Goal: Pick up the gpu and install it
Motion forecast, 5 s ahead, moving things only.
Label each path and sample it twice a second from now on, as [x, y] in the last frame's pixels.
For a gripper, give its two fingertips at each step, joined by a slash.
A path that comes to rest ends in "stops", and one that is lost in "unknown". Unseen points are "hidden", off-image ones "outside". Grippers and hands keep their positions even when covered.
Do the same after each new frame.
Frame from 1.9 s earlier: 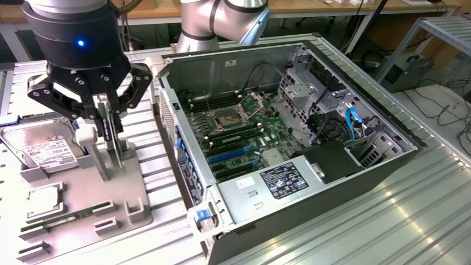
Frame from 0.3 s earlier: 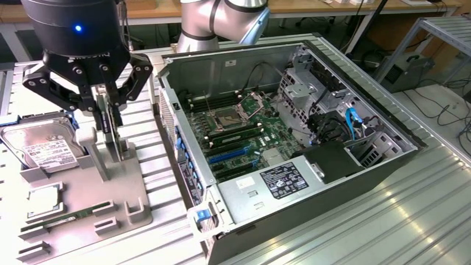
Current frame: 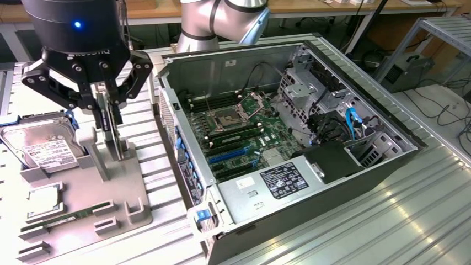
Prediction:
graphics card with black fan: [108, 121] [107, 117] [105, 112] [103, 107] [101, 101] [100, 95] [99, 92] [97, 87] [97, 85] [99, 83] [102, 82]
gripper: [117, 121]/[103, 124] [116, 117]/[102, 120] [115, 113]/[101, 116] [114, 108]/[99, 111] [112, 103]/[97, 106] [111, 99]/[95, 101] [110, 96]/[94, 99] [109, 92]/[93, 95] stops

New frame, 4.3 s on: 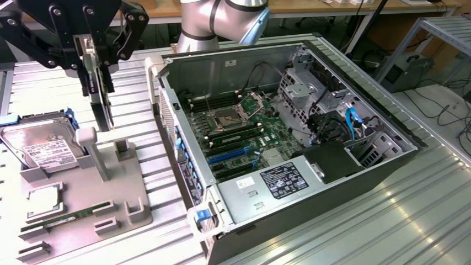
graphics card with black fan: [97, 83] [101, 83] [104, 82] [108, 81] [113, 81] [121, 80] [131, 78] [139, 77] [148, 77] [156, 76] [164, 75]
gripper: [108, 89]/[92, 92] [108, 89]/[92, 92] [110, 89]/[94, 91] [115, 88]/[99, 91] [122, 87]/[106, 89] [129, 86]/[114, 88] [137, 85]/[122, 87] [146, 83]/[131, 86] [153, 82]/[139, 84] [161, 81]/[147, 83] [167, 80]/[154, 82]

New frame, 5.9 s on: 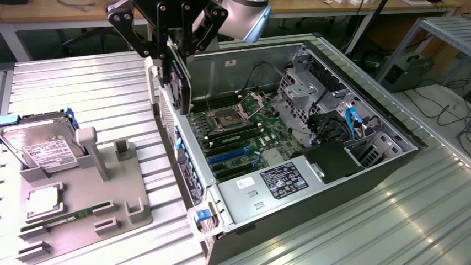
graphics card with black fan: [177, 74] [184, 73] [189, 72] [196, 72] [204, 70] [211, 69] [219, 69] [226, 68] [236, 67] [243, 66] [247, 66]
gripper: [181, 78]/[168, 80] [186, 77]/[174, 79] [192, 76]/[179, 78] [198, 75]/[186, 77] [204, 74]/[192, 76] [212, 73]/[200, 75] [219, 72]/[208, 74] [226, 71]/[215, 73] [237, 70]/[226, 71] [242, 69]/[231, 71] [246, 69]/[236, 70]

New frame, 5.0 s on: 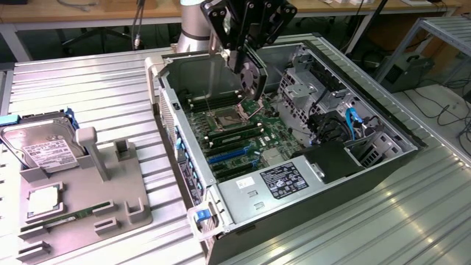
graphics card with black fan: [247, 66] [250, 65] [255, 64] [263, 64] [267, 63] [270, 63] [274, 62] [279, 62] [284, 61] [290, 60] [296, 60]
gripper: [246, 69]/[236, 70] [249, 68]/[239, 70] [254, 67]/[244, 69] [261, 66]/[251, 68] [266, 66]/[256, 67] [270, 65]/[260, 67] [273, 65]/[264, 66] [277, 64]/[268, 66] [284, 63]/[275, 65] [290, 62]/[282, 64] [297, 61]/[288, 63]

